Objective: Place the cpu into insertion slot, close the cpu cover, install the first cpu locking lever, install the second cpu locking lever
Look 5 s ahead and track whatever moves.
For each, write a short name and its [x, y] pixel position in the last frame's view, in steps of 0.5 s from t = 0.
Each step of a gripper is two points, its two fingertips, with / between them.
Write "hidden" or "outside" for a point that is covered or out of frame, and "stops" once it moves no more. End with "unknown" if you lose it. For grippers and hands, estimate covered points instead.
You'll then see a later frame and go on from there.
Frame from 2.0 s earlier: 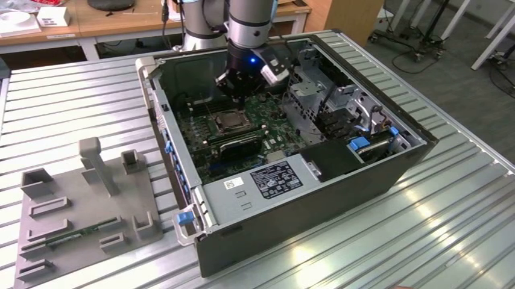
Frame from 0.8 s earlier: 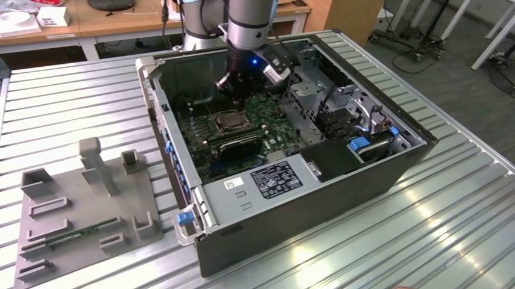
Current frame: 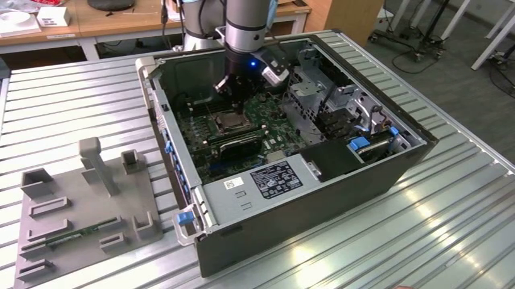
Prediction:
gripper: [240, 114]/[239, 114] [238, 116]/[237, 116] [233, 118]/[233, 118] [228, 119]/[228, 119] [226, 120]/[225, 120] [224, 121]/[224, 121] stops

